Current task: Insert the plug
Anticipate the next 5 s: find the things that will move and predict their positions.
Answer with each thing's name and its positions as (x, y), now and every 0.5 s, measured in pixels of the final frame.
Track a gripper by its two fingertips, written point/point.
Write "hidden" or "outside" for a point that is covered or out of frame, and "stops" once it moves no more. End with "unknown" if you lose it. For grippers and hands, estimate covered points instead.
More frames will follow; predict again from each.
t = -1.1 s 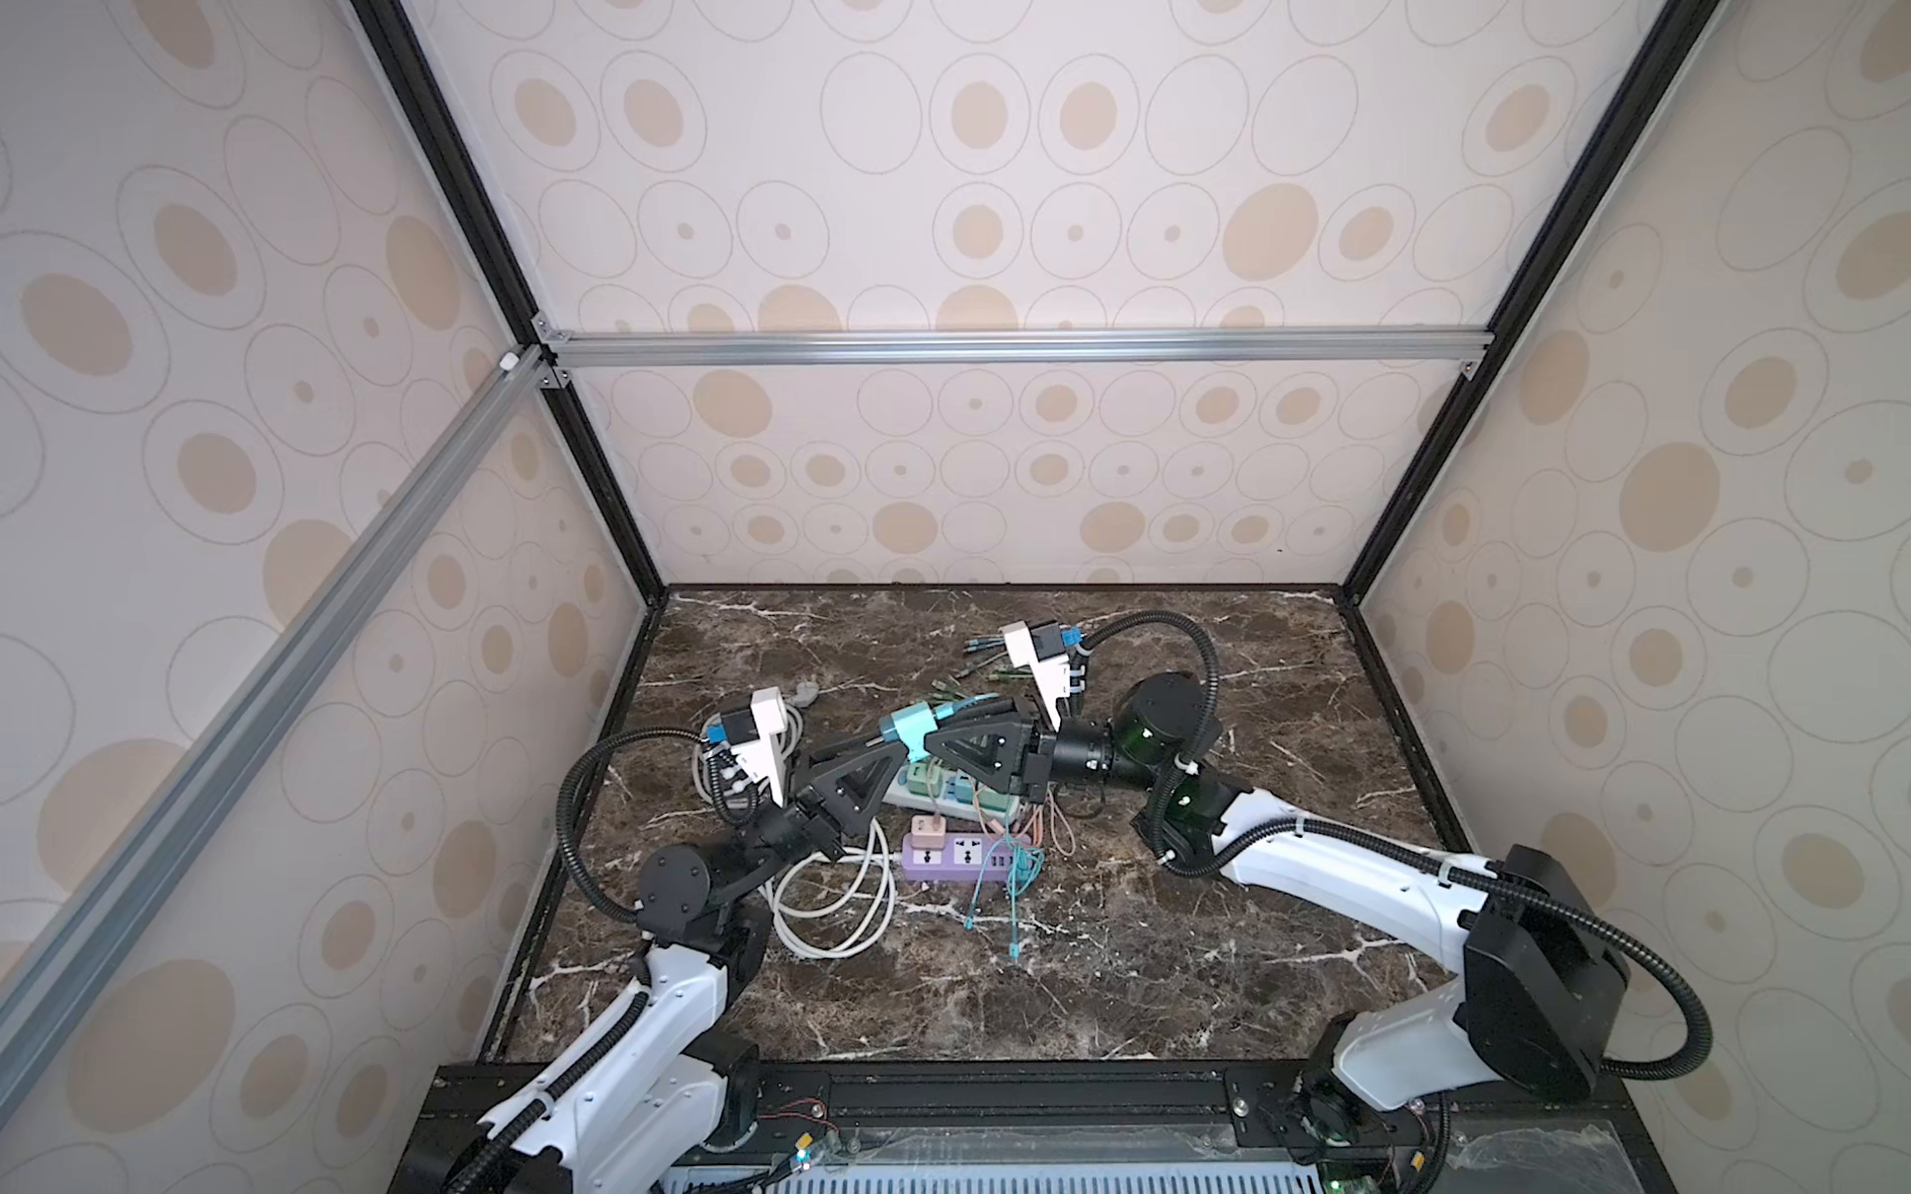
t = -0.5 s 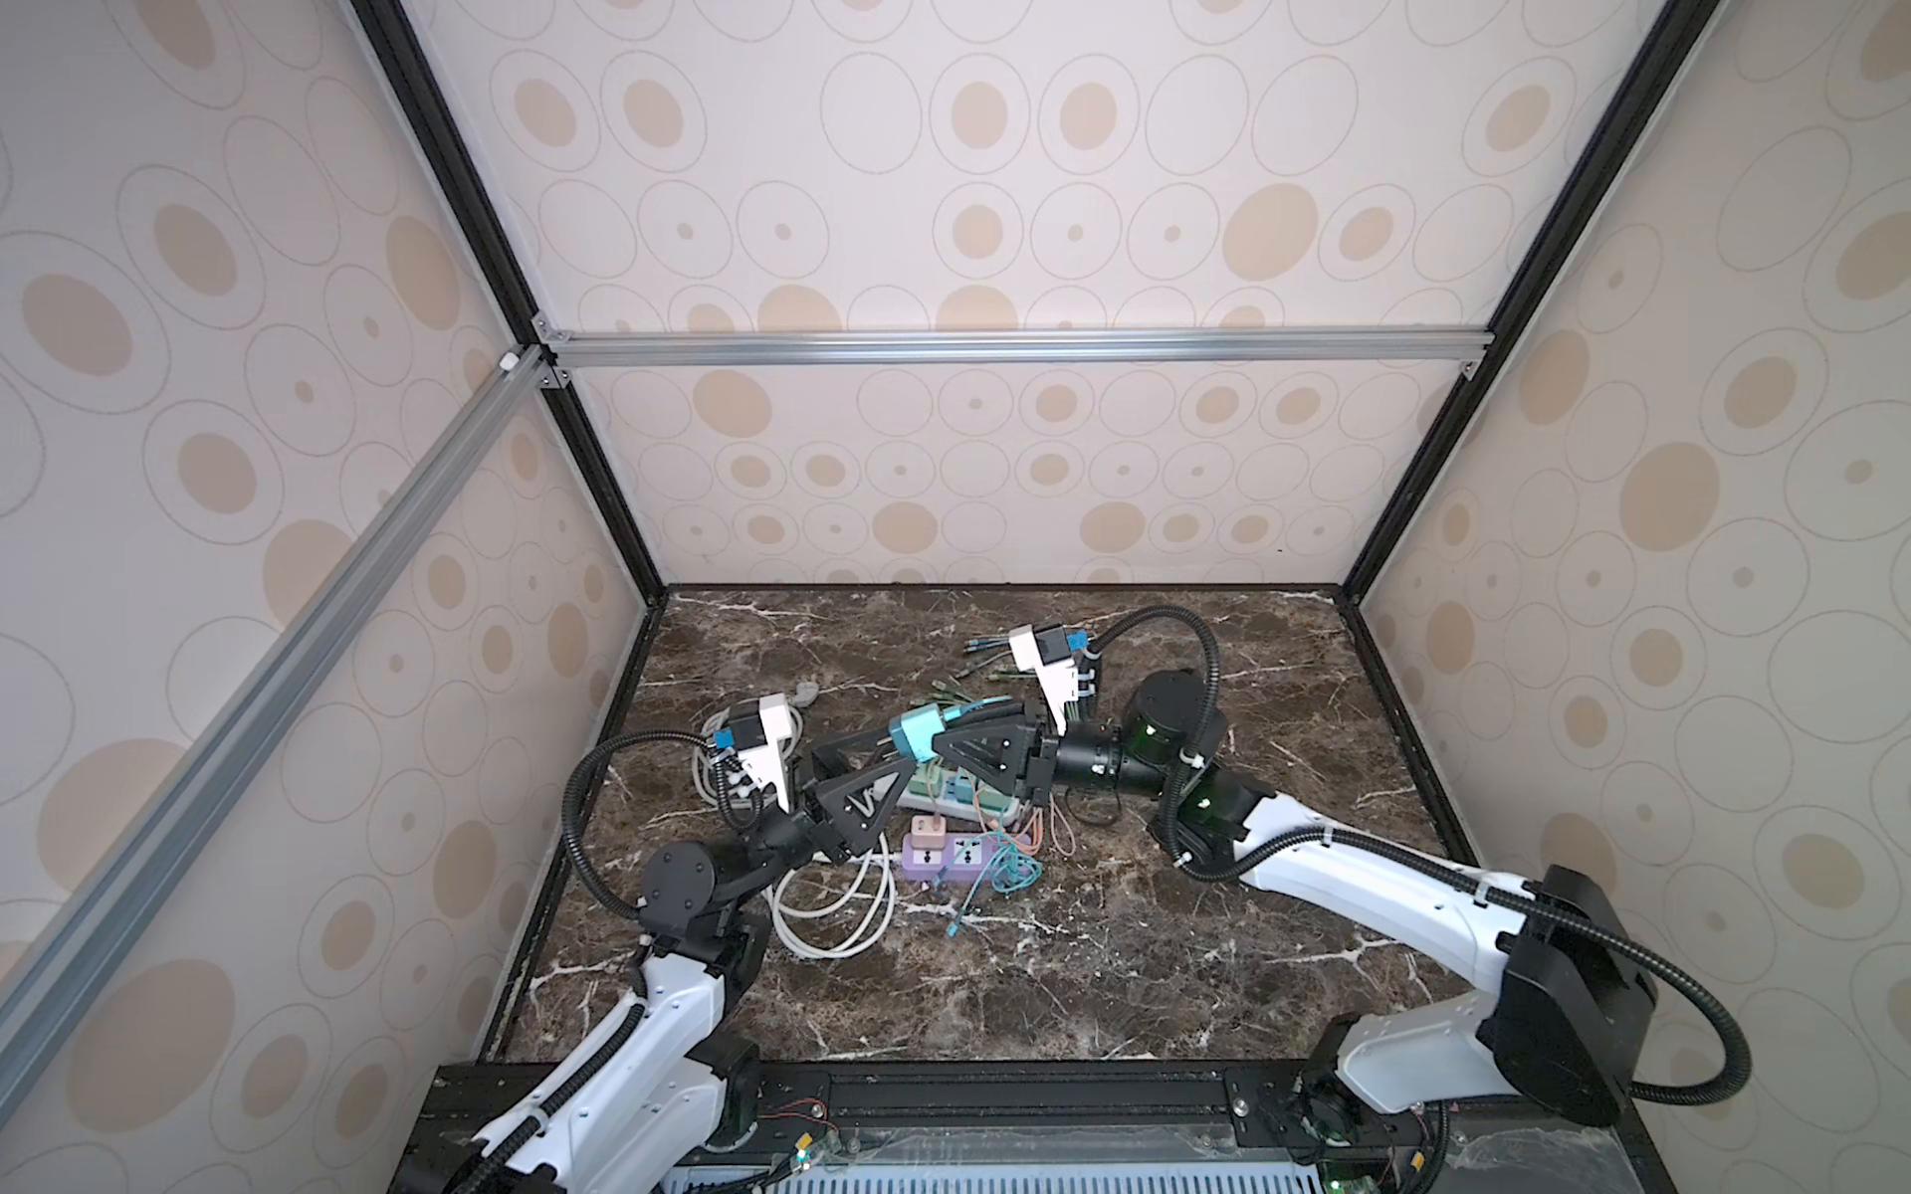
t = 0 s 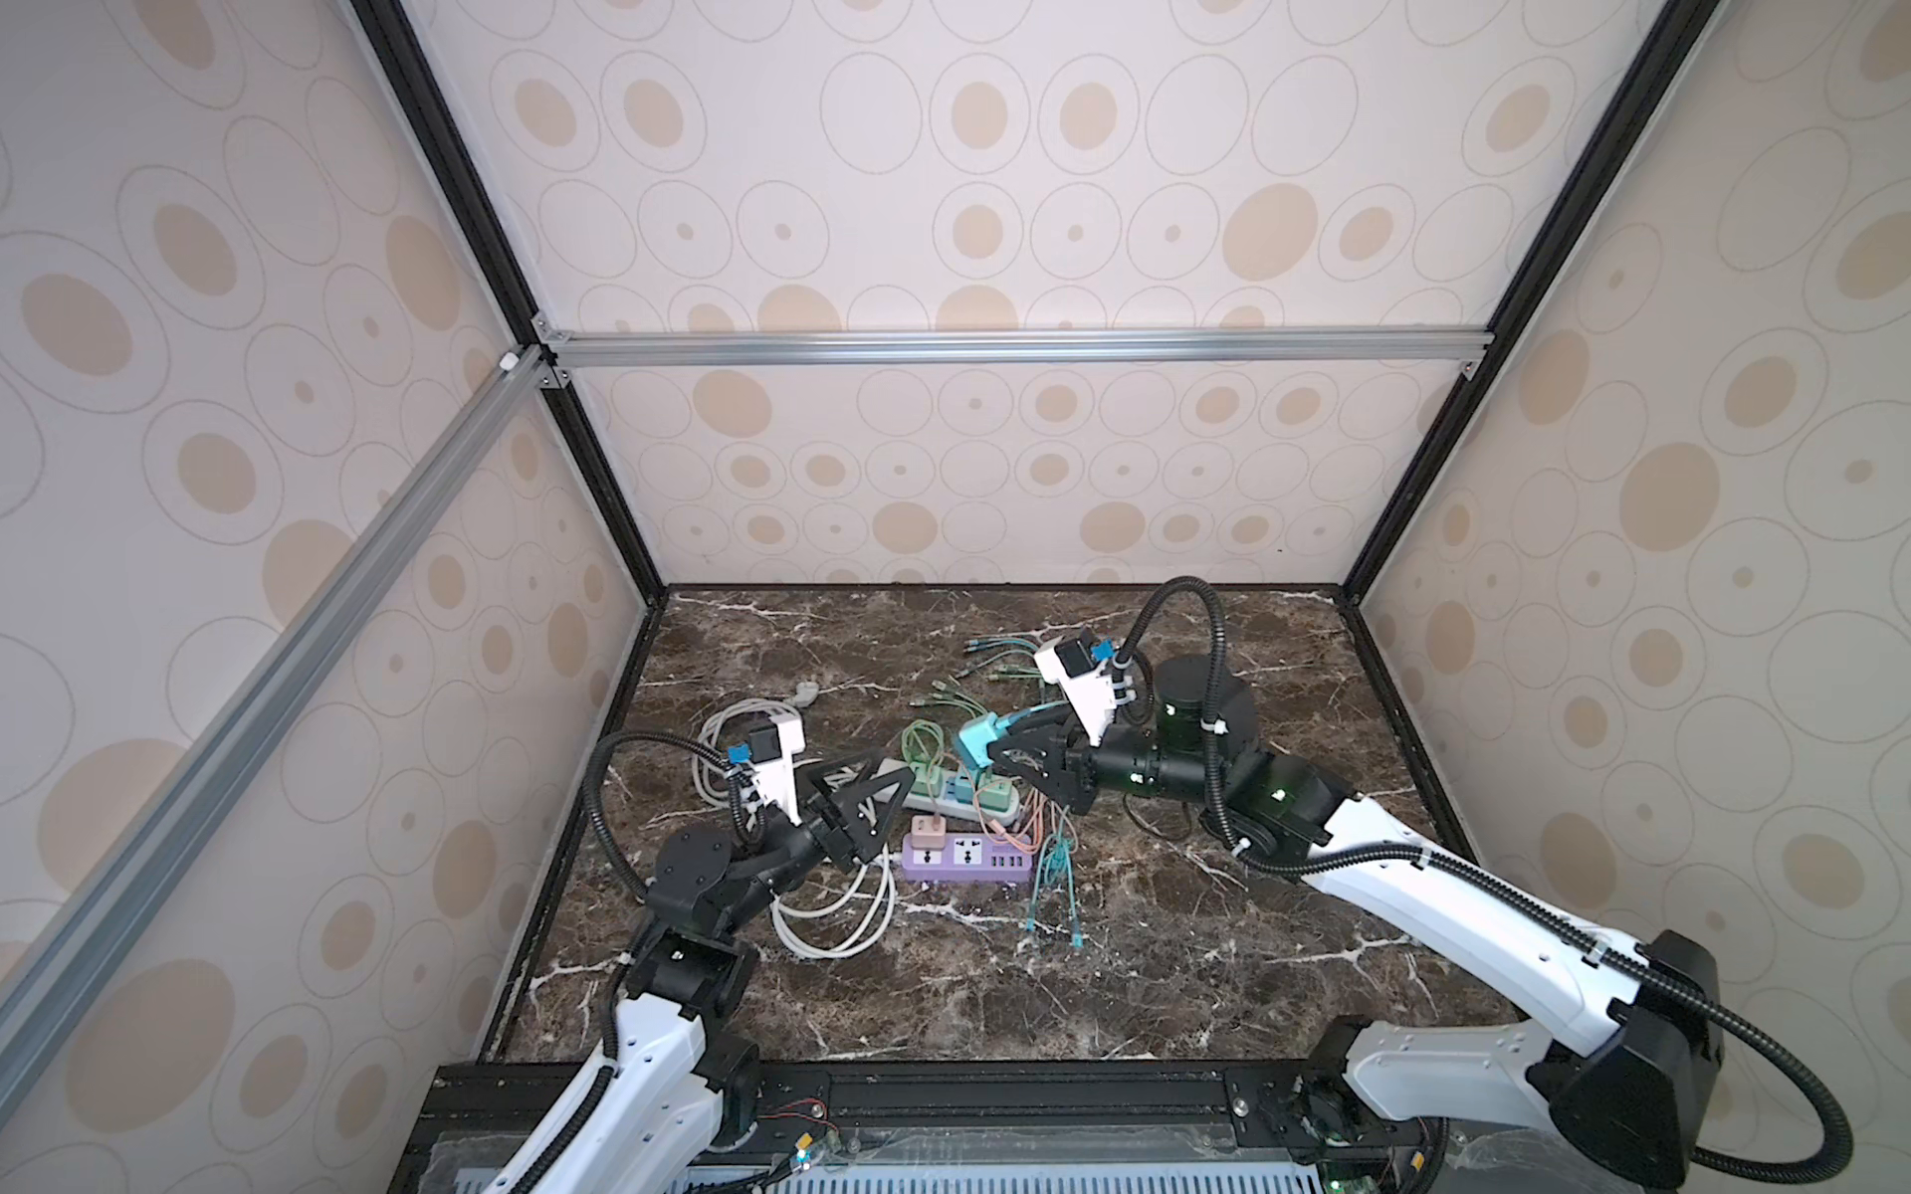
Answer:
teal charger plug: (982, 737) (992, 763) (1001, 788) (991, 816) (971, 827) stops
teal coiled cable: (1054, 866) (1090, 859) (1125, 852) (1135, 851) (1123, 850) stops
robot's left gripper: (881, 753)/(912, 773) (863, 796)/(898, 792) (854, 831)/(888, 821) (868, 851)/(895, 843) (880, 860)/(904, 854) (884, 866)/(907, 860) (886, 864)/(908, 858) (886, 864)/(908, 858) (884, 862)/(906, 857) (880, 855)/(902, 849) (861, 839)/(898, 831)
robot's right gripper: (991, 752)/(999, 740) (1062, 732)/(1074, 718) (1042, 780)/(1052, 766) (995, 830)/(1002, 815) (971, 833)/(977, 818) stops

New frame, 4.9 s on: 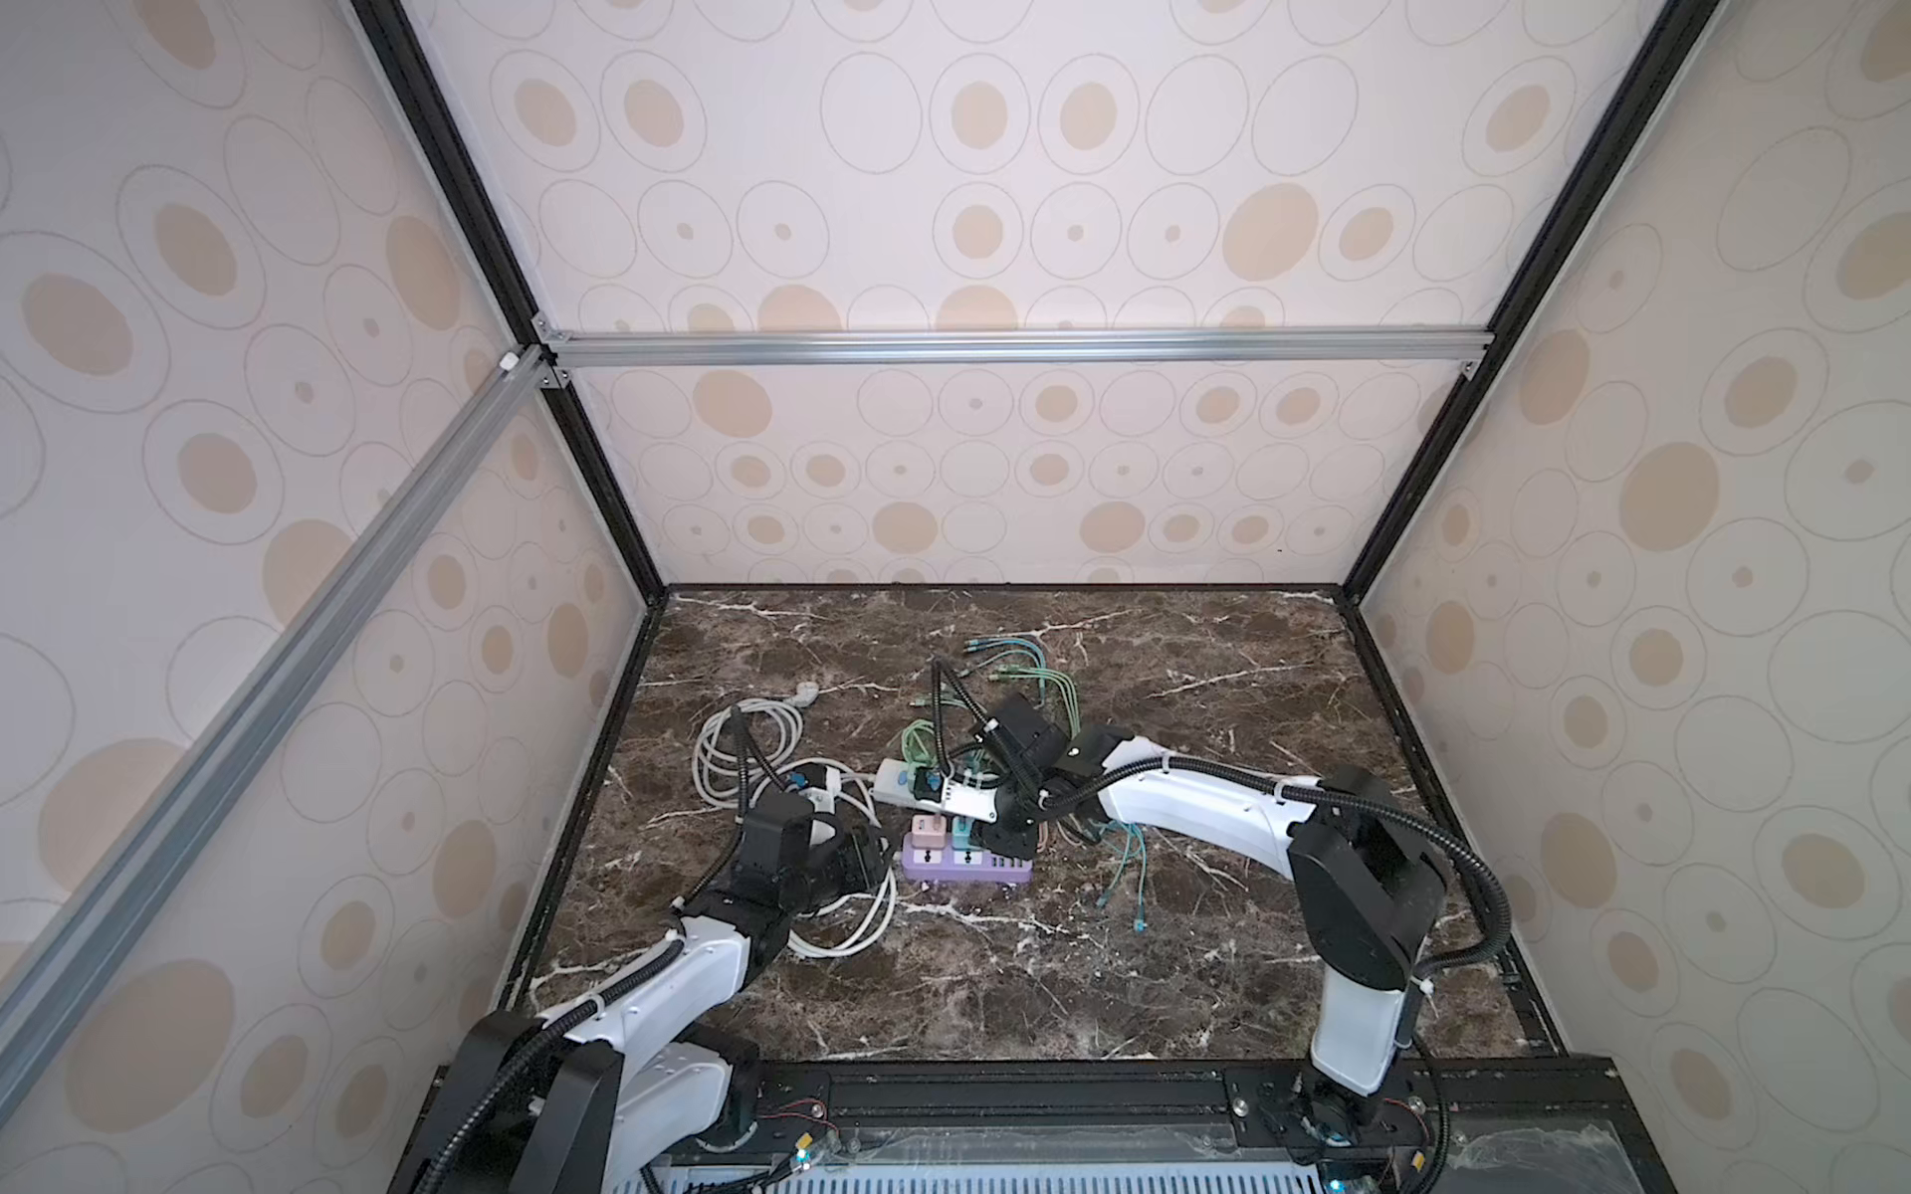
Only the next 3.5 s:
robot's left gripper: (868, 847)/(898, 840) (819, 797)/(873, 782) (767, 764)/(831, 747) (725, 760)/(795, 742) (701, 774)/(773, 757) (696, 758)/(769, 742) stops
robot's right gripper: (969, 841)/(973, 818) (968, 853)/(985, 778) (979, 885)/(992, 809) (1067, 755)/(1122, 701) (1200, 729)/(1277, 720) (1221, 744)/(1294, 745) stops

